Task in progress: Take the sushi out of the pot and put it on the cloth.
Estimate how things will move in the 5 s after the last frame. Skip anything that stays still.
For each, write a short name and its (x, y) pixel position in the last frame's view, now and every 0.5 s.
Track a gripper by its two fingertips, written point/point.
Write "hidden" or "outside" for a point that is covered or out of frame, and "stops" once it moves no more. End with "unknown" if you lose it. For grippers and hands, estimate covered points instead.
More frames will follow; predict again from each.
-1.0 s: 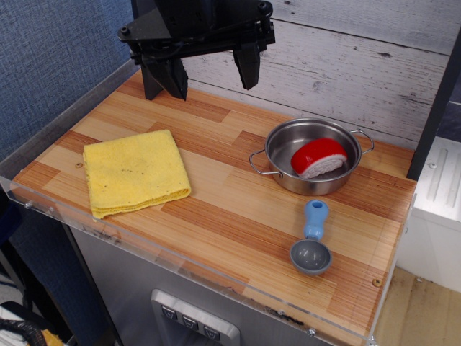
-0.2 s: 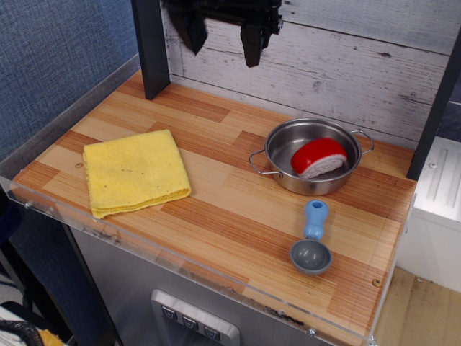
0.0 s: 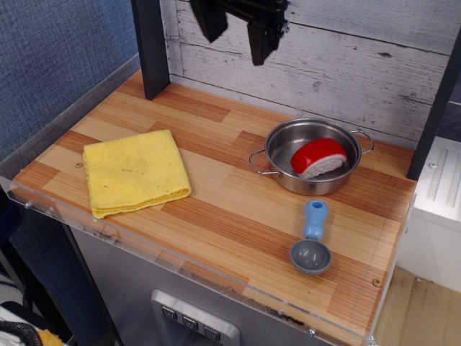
red and white sushi: (319, 159) (319, 159) (319, 159) (319, 159) (319, 159) (319, 159) (319, 159) (319, 156) (319, 154) (318, 102) (282, 62)
black robot gripper: (212, 41)/(259, 65) (257, 62)/(286, 94) (285, 107)/(312, 141) (294, 118)/(322, 152) (305, 129)/(333, 161) (307, 143)/(334, 172) (307, 151)/(331, 177) (309, 150)/(328, 174) (310, 149)/(325, 171) (307, 97)/(321, 120) (267, 59)/(282, 80)

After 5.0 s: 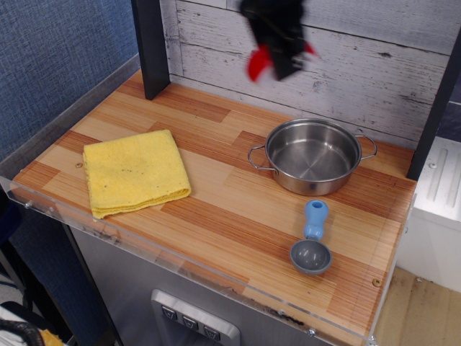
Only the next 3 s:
red and white sushi: (282, 62) (197, 83) (135, 116) (122, 151) (122, 159) stops
black robot gripper: (267, 59)/(282, 80) (184, 79)/(198, 100) (123, 112)/(137, 134) (112, 147)/(124, 167) (112, 154)/(124, 174) (102, 142)/(127, 169) (97, 112)/(123, 141)

